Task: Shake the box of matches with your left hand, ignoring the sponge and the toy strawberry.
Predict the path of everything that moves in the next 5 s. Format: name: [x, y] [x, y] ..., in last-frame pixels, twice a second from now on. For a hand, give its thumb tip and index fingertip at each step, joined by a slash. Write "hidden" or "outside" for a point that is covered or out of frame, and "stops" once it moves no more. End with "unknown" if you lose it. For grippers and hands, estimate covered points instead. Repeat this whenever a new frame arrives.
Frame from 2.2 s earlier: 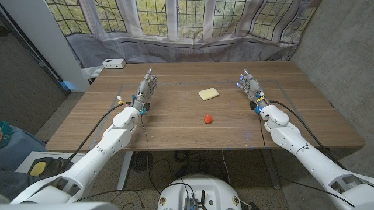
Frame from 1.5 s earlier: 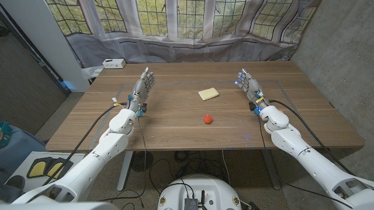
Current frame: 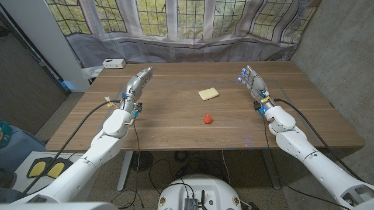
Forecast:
left robot hand: [150, 69]/[152, 69] [144, 71]/[146, 70] [141, 73]/[141, 71] [137, 75]/[137, 72] [132, 77]/[132, 74] [126, 79]/[127, 76] [120, 81]/[121, 78] [113, 84]/[114, 80] [104, 87]/[105, 83] [94, 89]/[95, 85] [96, 90]/[93, 83]
right robot hand: [248, 67]/[243, 69] [247, 67]/[244, 69] [247, 67]/[244, 69] [246, 68]/[244, 70] [245, 68]/[243, 70] [244, 68]/[243, 70] [244, 68]/[242, 70] [242, 67]/[241, 70] [240, 67]/[240, 69] stops

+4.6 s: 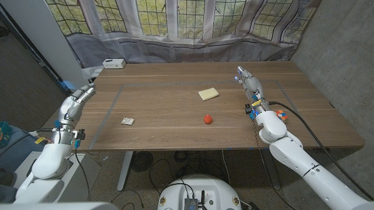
left robot hand: [93, 89]/[93, 85] [97, 90]/[93, 83] [103, 92]/[96, 82] [109, 94]/[100, 81] [110, 96]/[104, 83] [112, 99]/[110, 85] [111, 103]/[115, 88] [112, 106]/[119, 91] [113, 109]/[124, 96] [114, 111]/[125, 99] [115, 114]/[126, 103]

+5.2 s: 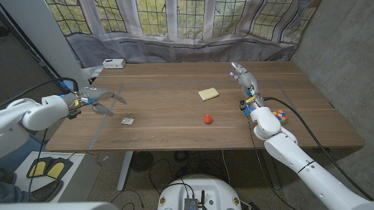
left robot hand: [115, 115]/[127, 104] [115, 117]/[128, 105] [116, 119]/[129, 107] [117, 121]/[130, 109] [119, 124]/[131, 112] [121, 125]/[134, 115] [123, 126]/[133, 118] [124, 127]/[134, 118] [125, 127]/[134, 119] stops

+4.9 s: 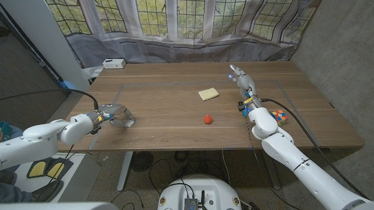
small white matchbox: [129, 122] [129, 123] [127, 123] [125, 122] [123, 118] [122, 114] [123, 108] [124, 103] [126, 96] [130, 88] [135, 80]
left robot hand: [127, 126]/[134, 120] [127, 126]/[134, 120] [125, 126]/[132, 120] [123, 124]/[129, 119] [121, 119]/[128, 116] [119, 115]/[126, 112] [120, 111]/[127, 106] [121, 105]/[128, 99] [124, 99]/[129, 92] [129, 91]/[132, 83] [134, 84]/[136, 75]
right robot hand: [230, 65]/[231, 67] [231, 65]/[232, 67] [232, 66]/[232, 68] [233, 66]/[233, 68] [233, 66]/[234, 68] [234, 65]/[234, 68] [234, 65]/[234, 67] [236, 65]/[236, 67] [236, 65]/[236, 67] stops

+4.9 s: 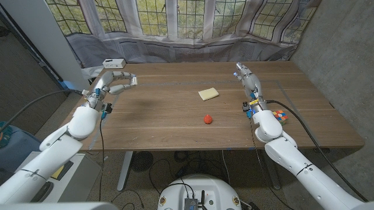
small white matchbox: [134, 81] [142, 75] [148, 69] [142, 65] [111, 58] [79, 63] [120, 50] [167, 43] [195, 64] [205, 76] [196, 65]
left robot hand: [133, 85]/[135, 76] [141, 79]/[141, 70] [148, 74]/[147, 65] [143, 70]/[140, 61] [115, 63]/[109, 55] [88, 67]/[77, 61] [125, 54]/[118, 47] [168, 49]/[165, 39] [194, 68]/[196, 59] [203, 78]/[208, 70] [194, 69]/[197, 59]
right robot hand: [237, 64]/[237, 66] [242, 62]/[241, 64] [246, 60]/[245, 63] [249, 62]/[246, 65] [247, 63]/[245, 66] [245, 65]/[244, 68] [249, 66]/[247, 69] [253, 67]/[251, 70] stops

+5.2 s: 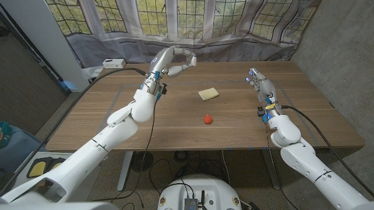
small white matchbox: [192, 61] [151, 51] [111, 55] [102, 74] [111, 57] [151, 51] [177, 53] [182, 65] [179, 78] [177, 82] [175, 86]
left robot hand: [191, 65]/[193, 55] [152, 56]/[149, 46] [116, 61]/[109, 52] [107, 76]/[99, 72] [115, 62]/[108, 55] [151, 56]/[149, 45] [174, 58]/[178, 47] [179, 68]/[184, 59] [176, 80]/[181, 73] [175, 84]/[179, 77] [173, 88]/[177, 81]

